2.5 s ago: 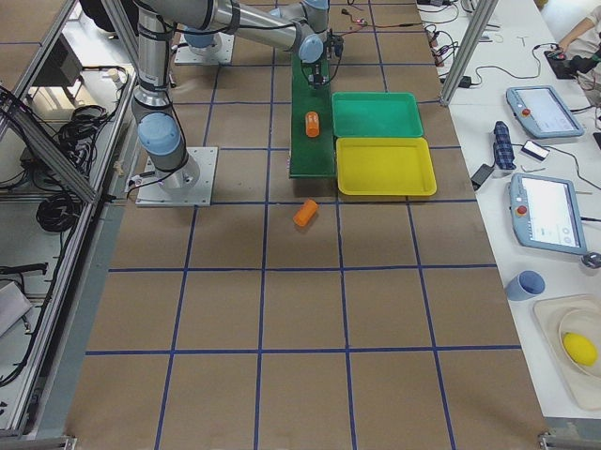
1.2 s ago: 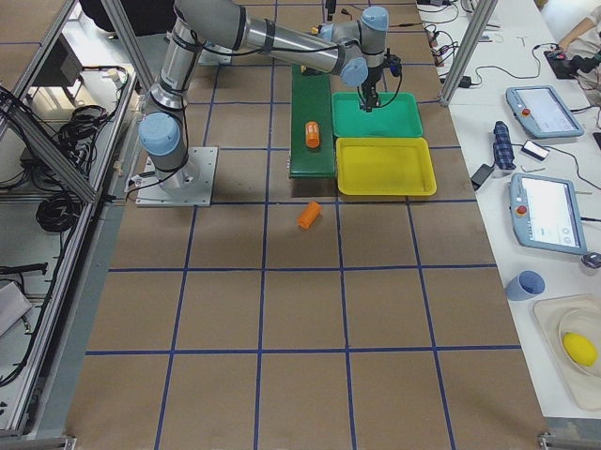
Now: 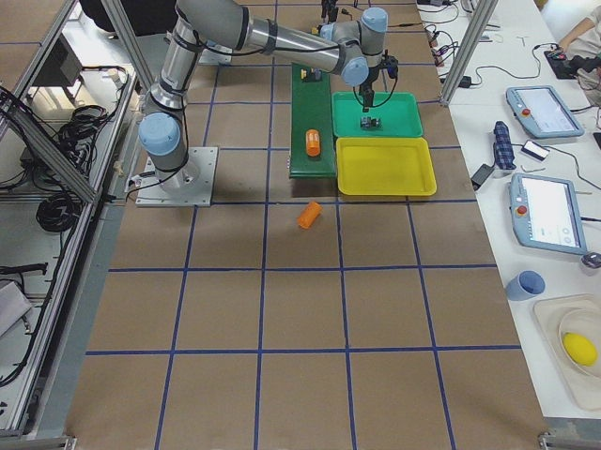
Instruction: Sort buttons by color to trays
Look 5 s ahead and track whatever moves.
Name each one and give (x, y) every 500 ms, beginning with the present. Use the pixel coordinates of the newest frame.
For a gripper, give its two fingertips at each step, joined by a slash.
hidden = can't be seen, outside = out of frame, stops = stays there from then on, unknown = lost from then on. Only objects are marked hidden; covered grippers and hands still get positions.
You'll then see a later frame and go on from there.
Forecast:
yellow push button: (311, 75) (311, 77) (311, 80) (311, 82) (311, 85) (312, 89) (327, 94) (343, 107) (360, 134) (368, 151) (373, 165)
orange cylinder with white print: (313, 143) (313, 146) (313, 149) (313, 153) (313, 156) (314, 162) (314, 168) (317, 179) (324, 198) (325, 203) (324, 203)
plain orange cylinder: (309, 215) (309, 215) (309, 215) (309, 215) (309, 215) (309, 215) (309, 215) (312, 218) (318, 226) (320, 229) (322, 230)
robot's left gripper: (320, 20)/(326, 29) (318, 27)/(323, 34) (323, 19)/(326, 23) (325, 17)/(325, 22) (319, 29)/(317, 34) (315, 33)/(313, 38) (322, 18)/(318, 28) outside/(322, 1) outside stops
robot's right gripper: (358, 90)/(361, 106) (338, 77)/(341, 91) (322, 71)/(324, 86) (313, 72)/(314, 86) (310, 79)/(312, 91) (316, 86)/(317, 94) (326, 90)/(328, 94) (351, 103)/(353, 108) (367, 131)/(371, 136) (373, 152)/(377, 158) (369, 145)/(379, 161)

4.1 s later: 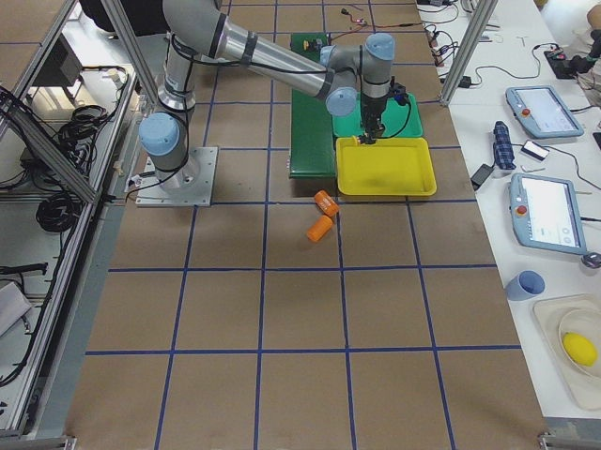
yellow push button: (364, 140) (369, 154) (374, 169) stops
green push button: hidden hidden hidden hidden hidden (315, 82) (315, 84) (315, 87) (315, 90) (316, 92) (332, 94)
yellow push button: (313, 45) (313, 47) (314, 49) (314, 52) (314, 55) (314, 58) (314, 60) (314, 63) (314, 65) (314, 68) (314, 71)
robot's right gripper: (369, 137)/(373, 143) (373, 153)/(377, 160) (368, 141)/(377, 157) (353, 108)/(357, 125) (340, 83)/(340, 99) (328, 71)/(327, 85) (319, 76)/(320, 89) (317, 77)/(318, 91) (318, 80)/(320, 94) (321, 87)/(323, 94) (328, 89)/(330, 95)

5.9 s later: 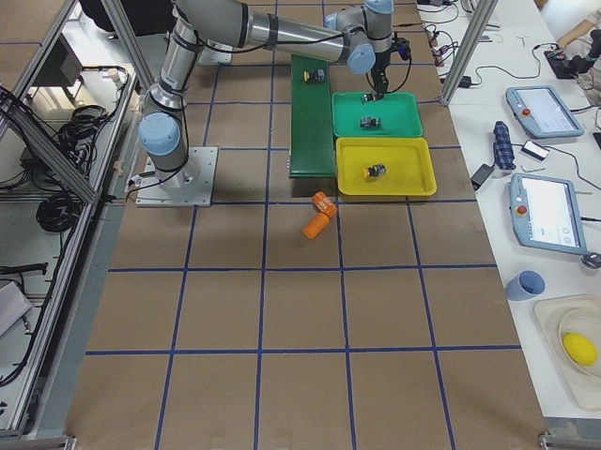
green push button: (372, 98) (382, 106) (392, 114) (400, 120) stops
yellow push button: (314, 76) (314, 79) (314, 82) (315, 85) (315, 88) (315, 91) (315, 95) (321, 97) (331, 99) (341, 101) (358, 112)
robot's left gripper: outside outside outside/(298, 5) outside/(299, 8) outside/(303, 7) outside/(304, 9) outside/(304, 8) outside/(305, 9) outside/(306, 9) outside/(305, 2) outside
robot's right gripper: (378, 91)/(381, 98) (388, 100)/(391, 107) (383, 95)/(389, 109) (358, 79)/(363, 94) (322, 81)/(325, 95) (305, 86)/(307, 100) (311, 87)/(313, 102) (316, 92)/(318, 104) (319, 98)/(321, 105) (338, 101)/(342, 107) (362, 106)/(367, 113)

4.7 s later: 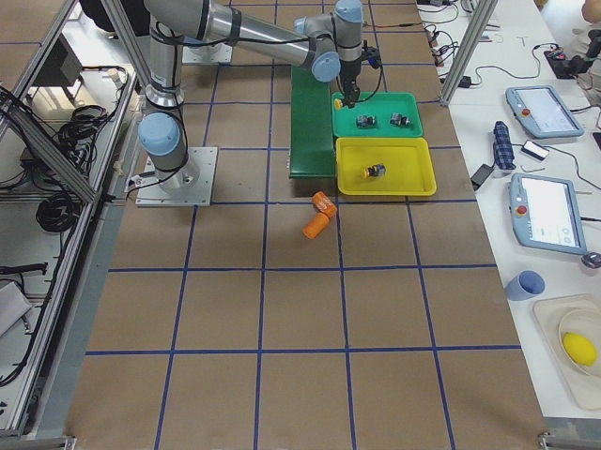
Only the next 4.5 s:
yellow push button: (345, 102) (364, 117) (372, 129) (378, 141) (378, 148) (378, 155) stops
robot's right gripper: (347, 100)/(351, 107) (367, 111)/(372, 118) (374, 126)/(379, 133) (378, 138)/(382, 145) (381, 142)/(388, 156) (383, 134)/(392, 151) (375, 110)/(383, 128) (343, 72)/(347, 91) (317, 54)/(319, 73) (314, 53)/(316, 72)

